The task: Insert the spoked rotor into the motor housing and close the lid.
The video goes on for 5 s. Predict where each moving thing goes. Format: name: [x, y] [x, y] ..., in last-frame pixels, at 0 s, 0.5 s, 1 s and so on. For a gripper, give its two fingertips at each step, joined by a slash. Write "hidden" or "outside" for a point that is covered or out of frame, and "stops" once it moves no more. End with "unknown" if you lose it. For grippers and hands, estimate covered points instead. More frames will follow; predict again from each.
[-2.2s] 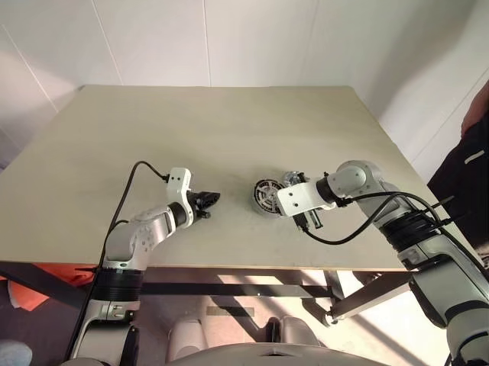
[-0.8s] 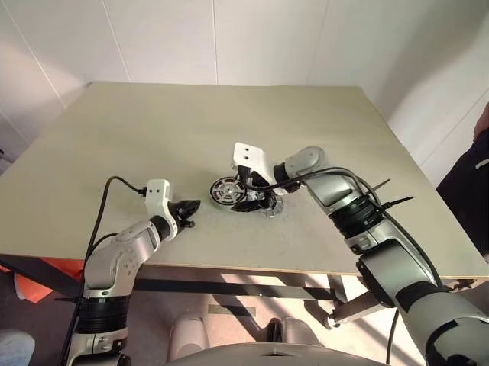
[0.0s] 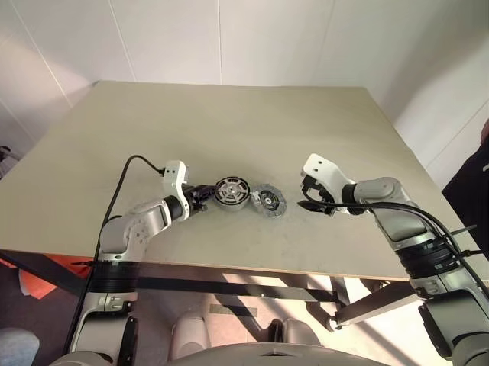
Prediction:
grey hinged lid: [269, 201] [268, 199] [267, 197] [266, 194] [269, 187] [270, 180] [269, 183] [271, 195] [269, 194] [268, 193] [274, 194]
left gripper: [218, 188]/[216, 187] [223, 185]/[221, 183] [228, 183]/[225, 182] [231, 182]/[229, 180] [232, 182]/[230, 181] [234, 183]/[232, 181] [235, 183]/[233, 181] [235, 183]/[233, 182] [234, 184]/[232, 182] [233, 184]/[230, 183] [238, 185]/[235, 184]
right gripper: [297, 204]/[302, 188] [291, 210]/[294, 198] [283, 212]/[286, 205] [278, 210]/[280, 208] [279, 197]/[281, 195] [273, 187]/[275, 184] [255, 179]/[257, 177] [250, 179]/[252, 176] [264, 185]/[266, 183] [278, 192]/[280, 190] [257, 180]/[259, 178]

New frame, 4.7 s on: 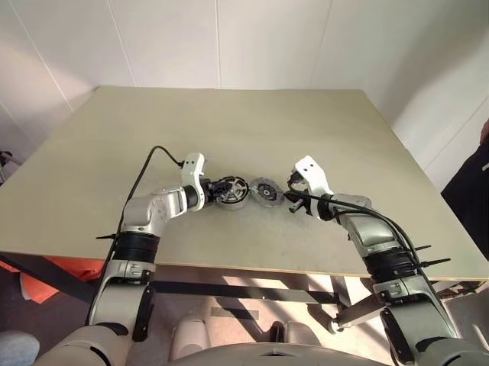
grey hinged lid: [267, 192] [274, 195] [274, 197] [273, 197] [271, 195] [262, 178] [247, 173] [239, 181] [235, 185] stops
left gripper: [232, 185]/[230, 183] [238, 186]/[235, 185] [238, 188]/[235, 187] [237, 191]/[235, 190] [235, 191]/[233, 190] [236, 192]/[234, 191] [235, 192]/[233, 191] [219, 195]/[216, 193] [212, 191]/[209, 191] [193, 192]/[190, 191] [186, 201]/[184, 201]
right gripper: [283, 194]/[286, 192] [262, 184]/[264, 184] [276, 194]/[278, 197] [282, 200]/[283, 202] [274, 191]/[275, 197] [261, 157]/[263, 159] [253, 165]/[254, 167] [249, 168]/[251, 169] [245, 167]/[248, 166] [228, 179]/[247, 167] [221, 185]/[238, 172]

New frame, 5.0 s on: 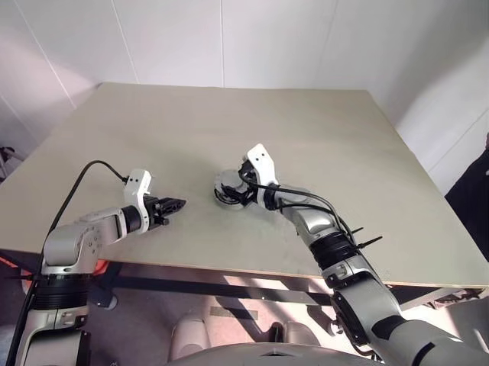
grey hinged lid: [232, 184] [233, 182] [235, 186] [235, 188] [235, 190] [236, 188] [236, 188] [237, 188] [237, 189] [238, 189] [241, 191]
left gripper: [186, 201]/[184, 201] [186, 201]/[184, 201] [188, 202]/[187, 201] [189, 202]/[187, 201] [189, 202]/[188, 201] [191, 204]/[189, 203] [190, 204]/[189, 204] [192, 205]/[190, 204] [199, 204]/[198, 203] [240, 177]/[238, 175] [241, 185]/[239, 184]
right gripper: [221, 185]/[238, 172] [223, 183]/[240, 170] [225, 188]/[242, 174] [225, 191]/[242, 176] [225, 194]/[241, 178] [226, 191]/[242, 175] [226, 192]/[242, 176] [226, 192]/[242, 176] [227, 193]/[243, 177] [228, 194]/[244, 177] [231, 196]/[246, 179]

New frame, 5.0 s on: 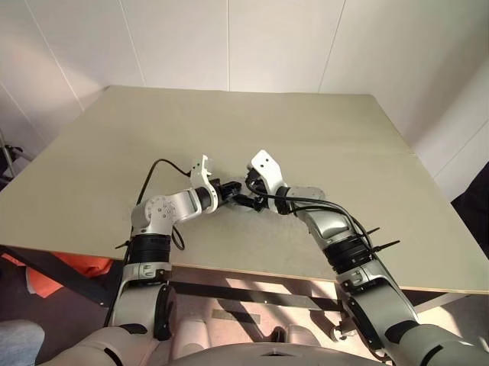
grey round motor housing: [241, 195] [240, 195] [239, 196] [238, 197] [231, 195] [225, 194] [219, 193] [219, 193] [220, 192] [220, 187] [227, 174]
grey hinged lid: [241, 191] [240, 191] [239, 192] [238, 193] [231, 191] [225, 190] [219, 189] [219, 189] [220, 188] [219, 184] [227, 171]
left gripper: [241, 185]/[239, 184] [240, 185]/[238, 183] [239, 185]/[237, 183] [239, 185]/[236, 184] [233, 184]/[231, 183] [229, 184]/[228, 183] [223, 184]/[222, 183] [216, 187]/[214, 185] [204, 190]/[202, 188] [202, 204]/[202, 197] [199, 202]/[199, 194]
right gripper: [231, 196]/[246, 179] [247, 172]/[267, 153] [243, 179]/[259, 177] [238, 187]/[252, 200] [231, 185]/[244, 203] [226, 182]/[238, 201] [219, 180]/[232, 198] [215, 180]/[230, 197] [212, 181]/[227, 197] [215, 182]/[228, 194] [223, 168]/[233, 181]

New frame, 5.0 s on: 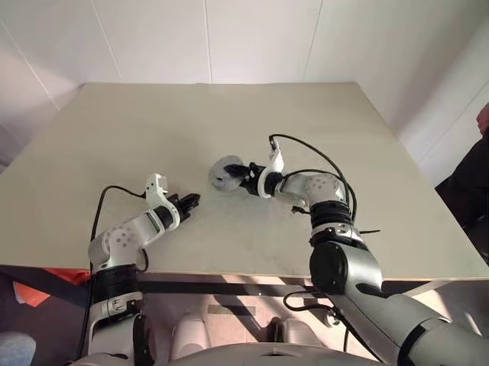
grey round motor housing: [227, 174] [221, 161] [217, 161] [210, 157] [212, 157] [213, 159] [201, 164] [162, 177] [129, 187] [128, 187] [124, 190]
grey hinged lid: [227, 171] [221, 156] [217, 156] [210, 153] [212, 153] [213, 154] [201, 160] [162, 174] [129, 184] [128, 183] [123, 186]
left gripper: [199, 202]/[199, 194] [192, 171]/[193, 158] [200, 175]/[195, 155] [205, 175]/[198, 152] [204, 169]/[199, 153] [204, 170]/[200, 154] [192, 175]/[188, 158] [154, 187]/[149, 171] [104, 185]/[99, 173] [59, 159]/[53, 153] [212, 184]/[189, 169]
right gripper: [223, 168]/[233, 181] [219, 154]/[228, 169] [215, 154]/[225, 169] [207, 150]/[219, 167] [209, 150]/[221, 166] [207, 146]/[220, 167] [206, 146]/[220, 167] [207, 148]/[220, 166] [206, 151]/[219, 165] [209, 154]/[219, 160] [269, 180]/[283, 161]

